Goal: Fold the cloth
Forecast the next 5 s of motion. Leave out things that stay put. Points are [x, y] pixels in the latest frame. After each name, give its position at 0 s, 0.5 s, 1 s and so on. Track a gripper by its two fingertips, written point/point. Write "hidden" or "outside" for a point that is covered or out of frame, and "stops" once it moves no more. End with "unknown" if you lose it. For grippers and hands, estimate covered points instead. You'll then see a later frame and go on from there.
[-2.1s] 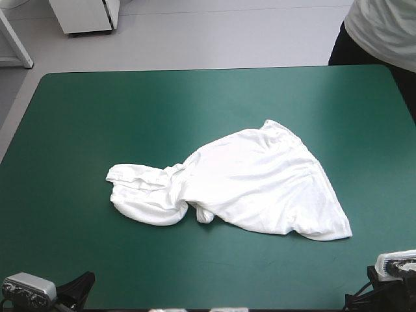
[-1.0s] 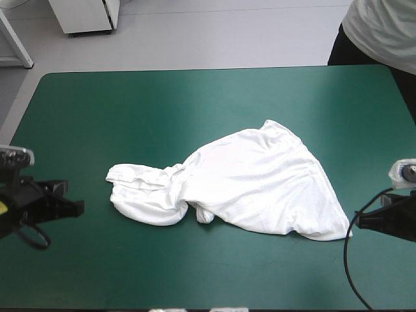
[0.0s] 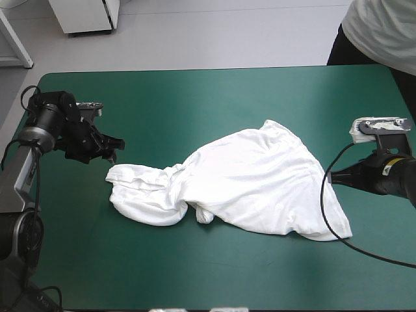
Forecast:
white T-shirt: [239, 186] [239, 186] [239, 186] [239, 186] [239, 186] [237, 184] [225, 160] [212, 137] [213, 153] [215, 174] [217, 192]
left gripper: [93, 154]/[114, 162] [97, 175]/[121, 175] [111, 173]/[118, 174] [114, 173]/[118, 174] [114, 173]/[118, 174] [117, 170]/[120, 170] [90, 107]/[94, 112] [64, 45]/[68, 53] [72, 52]/[76, 58] [84, 66]/[87, 71] [98, 84]/[102, 89]
right gripper: [353, 177]/[367, 162] [350, 176]/[365, 162] [352, 192]/[367, 180] [340, 198]/[361, 192] [332, 232]/[352, 232] [338, 225]/[342, 224] [365, 159]/[369, 157] [392, 93]/[396, 89] [383, 97]/[387, 92] [370, 109]/[374, 104] [353, 119]/[357, 115]

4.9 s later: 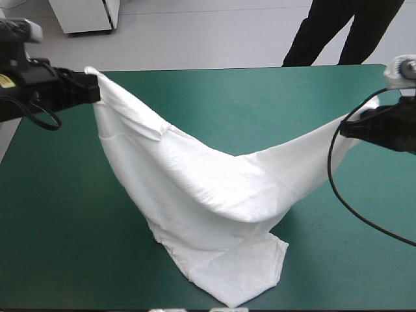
white T-shirt: [216, 189] [219, 198] [222, 206] stops
left gripper: [92, 75]/[96, 81] [113, 106]/[117, 109] [133, 134]/[137, 136] [121, 132]/[133, 135] [109, 130]/[129, 133] [120, 148]/[139, 151] [133, 152]/[138, 153] [135, 152]/[138, 153] [135, 152]/[139, 154] [137, 152]/[140, 154] [139, 153]/[142, 154]
right gripper: [361, 117]/[365, 112] [334, 125]/[337, 123] [308, 132]/[312, 132] [311, 128]/[321, 128] [314, 123]/[330, 123] [315, 123]/[332, 123] [304, 146]/[322, 144] [283, 212]/[299, 220] [273, 246]/[285, 257] [273, 248]/[282, 255] [273, 250]/[278, 253]

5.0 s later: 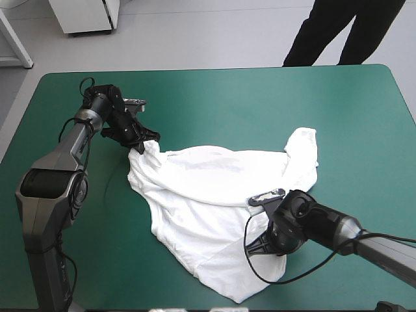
white T-shirt: [223, 206] [214, 153] [210, 120] [216, 116] [211, 134] [222, 156] [221, 163] stops
left gripper: [139, 153]/[142, 154] [117, 90]/[121, 93] [81, 41]/[85, 45] [25, 13]/[30, 17] [70, 1]/[75, 5] [138, 63]/[142, 67] [147, 98]/[155, 99] [140, 106]/[161, 108] [133, 70]/[146, 83] [116, 140]/[136, 147] [120, 198]/[143, 204]
right gripper: [273, 250]/[278, 253] [302, 171]/[306, 169] [339, 96]/[344, 91] [389, 26]/[394, 23] [338, 31]/[343, 26] [301, 94]/[306, 94] [287, 109]/[295, 110] [283, 108]/[305, 108] [296, 108]/[317, 108] [312, 133]/[332, 132] [319, 161]/[339, 157]

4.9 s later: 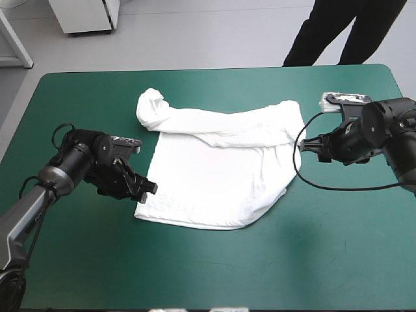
white T-shirt: [221, 163] [221, 163] [221, 163] [221, 163] [222, 163] [223, 164] [226, 159] [234, 133] [207, 100] [218, 132] [232, 177]
left gripper: [120, 196]/[143, 203] [123, 210]/[146, 214] [141, 214]/[146, 215] [141, 214]/[146, 216] [144, 214]/[148, 215] [149, 212]/[154, 214] [148, 189]/[153, 191] [124, 81]/[128, 86] outside [46, 0]/[52, 0] [163, 45]/[167, 49]
right gripper: [319, 161]/[339, 157] [319, 161]/[339, 157] [317, 163]/[337, 160] [294, 173]/[315, 171] [280, 182]/[299, 181] [283, 188]/[293, 188] [288, 177]/[292, 177] [304, 97]/[309, 95] [352, 23]/[357, 17] [336, 14]/[341, 7] [300, 104]/[304, 103]

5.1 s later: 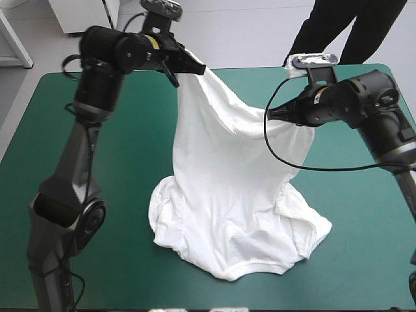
white T-shirt: [234, 183] [238, 193] stops
left gripper: [182, 53]/[186, 57] [192, 104]/[196, 105] [181, 116]/[190, 117] [171, 84]/[188, 90] [150, 96]/[163, 106] [143, 183]/[158, 189] [142, 228]/[162, 231] [155, 236]/[168, 239] [163, 237]/[167, 239] stops
right gripper: [294, 119]/[299, 119] [293, 119]/[297, 119] [287, 120]/[303, 121] [291, 112]/[312, 115] [316, 97]/[333, 100] [324, 94]/[339, 97] [322, 93]/[338, 97] [321, 102]/[338, 106] [324, 180]/[340, 182] [310, 232]/[328, 229] [309, 238]/[326, 235]

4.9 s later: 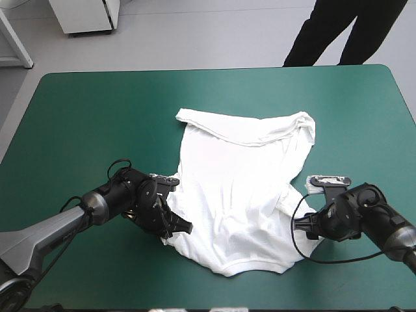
white T-shirt: [239, 195] [239, 195] [241, 195] [248, 166] [230, 125] [222, 117] [215, 115] [222, 157] [223, 164] [225, 168] [225, 168]
left gripper: [163, 237]/[167, 239] [163, 237]/[167, 239] [164, 225]/[168, 226] [172, 161]/[176, 164] [132, 63]/[137, 70] [103, 27]/[108, 32] [76, 2]/[82, 4] [155, 64]/[159, 66] [158, 76]/[169, 77] [152, 82]/[171, 81] [141, 78]/[156, 83]
right gripper: [309, 239]/[328, 235] [307, 235]/[313, 235] [312, 235]/[316, 236] [320, 169]/[325, 166] [345, 81]/[349, 76] [364, 40]/[368, 35] [381, 6]/[386, 3] [298, 79]/[302, 79] [285, 91]/[296, 92] [280, 96]/[300, 96] [300, 98]/[317, 98]

